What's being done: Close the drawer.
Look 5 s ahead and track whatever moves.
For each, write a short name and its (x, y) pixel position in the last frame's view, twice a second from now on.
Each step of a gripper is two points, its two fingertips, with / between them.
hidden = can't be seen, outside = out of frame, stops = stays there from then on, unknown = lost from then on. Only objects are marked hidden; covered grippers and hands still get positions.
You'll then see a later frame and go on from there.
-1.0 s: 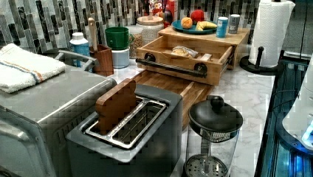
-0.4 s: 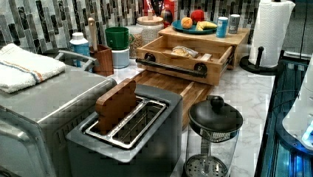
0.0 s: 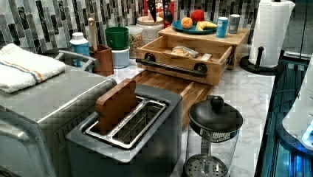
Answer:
wooden drawer with black handle: (184, 59) (184, 59) (184, 59) (184, 59) (184, 59) (185, 58) (186, 57) (188, 55) (192, 51) (195, 48) (198, 46)
black robot gripper: (155, 22)/(166, 18) (144, 31)/(166, 27) (144, 45)/(156, 41) (148, 57)/(154, 54) (151, 70)/(153, 67) (161, 73)/(163, 71) (171, 76)/(172, 74) (179, 77)/(180, 75) (181, 71)/(183, 69) (183, 67)/(185, 65) (185, 62)/(186, 60)

